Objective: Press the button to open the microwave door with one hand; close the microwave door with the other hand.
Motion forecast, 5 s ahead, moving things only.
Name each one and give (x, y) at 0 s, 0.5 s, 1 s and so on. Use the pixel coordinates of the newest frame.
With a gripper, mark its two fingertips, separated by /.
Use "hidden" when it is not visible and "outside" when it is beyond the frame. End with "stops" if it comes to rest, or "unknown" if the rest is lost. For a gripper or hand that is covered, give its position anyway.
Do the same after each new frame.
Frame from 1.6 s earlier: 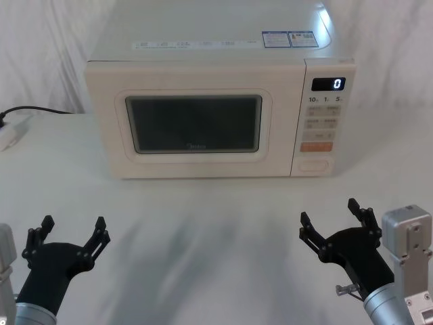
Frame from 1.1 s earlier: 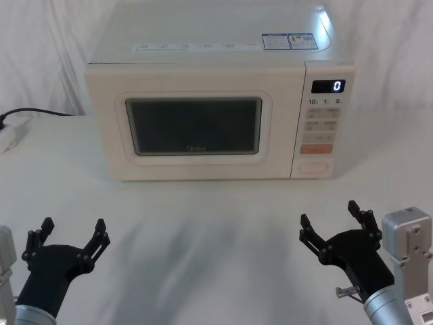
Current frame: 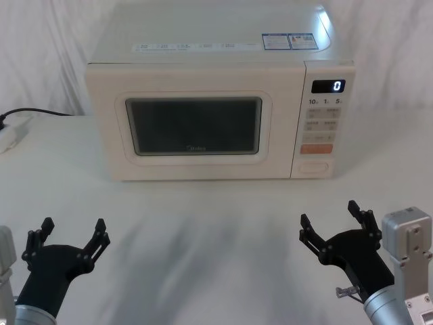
robot's right gripper: (303, 210)/(348, 199) (303, 210)/(348, 199) (311, 207)/(339, 200) (323, 207)/(330, 205) (327, 207)/(328, 207) (325, 197)/(326, 196) (319, 187)/(320, 187) (314, 179)/(315, 178) (311, 174)/(312, 174) (309, 171)/(310, 171) (308, 167)/(309, 167)

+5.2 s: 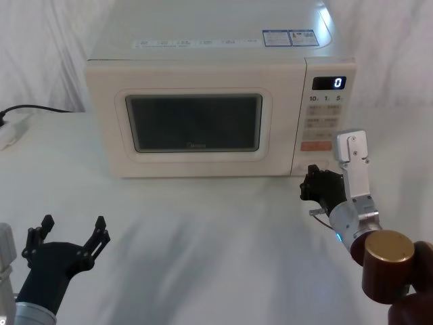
cream microwave door with window: (197, 120) (197, 120) (197, 120) (197, 120) (197, 120) (182, 140) (163, 165) (144, 190) (137, 196) stops
robot's right gripper: (309, 166)/(311, 166) (310, 162)/(311, 162) (313, 162)/(314, 162) (316, 162)/(317, 162) (314, 159)/(315, 159) (311, 159)/(312, 159) (310, 159)/(311, 159) (314, 164)/(315, 164) (319, 173)/(321, 172) (352, 179)/(366, 177) (354, 185)/(388, 180)

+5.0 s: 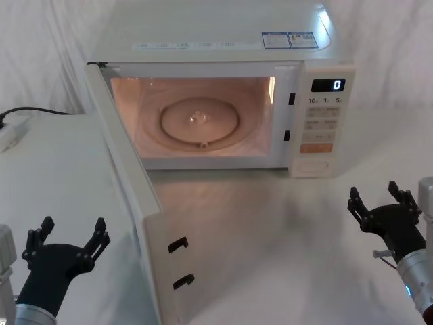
robot's left gripper: (49, 218)/(97, 218) (49, 218)/(97, 218) (49, 218)/(97, 218) (49, 218)/(97, 218) (49, 218)/(97, 218) (49, 218)/(97, 218) (49, 218)/(97, 218) (49, 218)/(97, 218) (52, 217)/(94, 218) (62, 217)/(83, 217) (80, 211)/(82, 212)

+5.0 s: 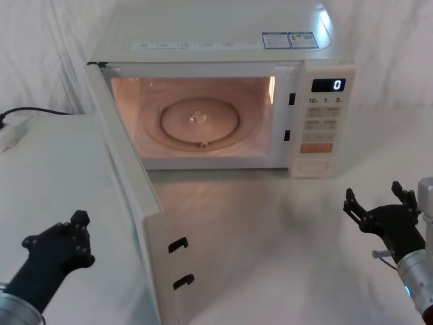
cream microwave door with window: (137, 196) (142, 193) (147, 190) (152, 187) (173, 172) (188, 158) (196, 145) (197, 135) (198, 128) (197, 124) (197, 122)
robot's left gripper: (80, 211)/(82, 212) (74, 189)/(75, 189) (101, 168)/(103, 168) (130, 152)/(131, 152) (156, 133)/(157, 133) (173, 119)/(175, 119) (191, 111)/(192, 111) (191, 97)/(193, 97) (191, 93)/(193, 94) (191, 88)/(193, 89) (190, 89)/(191, 89)

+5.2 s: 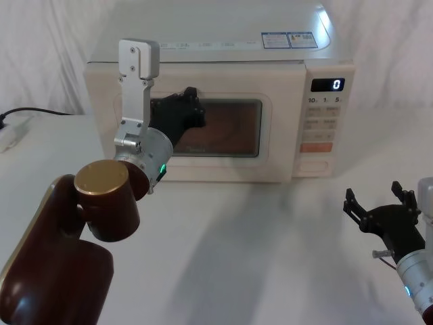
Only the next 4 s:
robot's left gripper: (190, 88)/(191, 89) (193, 85)/(194, 85) (199, 84)/(200, 84) (192, 97)/(195, 98) (164, 107)/(186, 113) (102, 144)/(146, 154) (58, 187)/(105, 191) (55, 205)/(101, 207) (55, 205)/(101, 207)

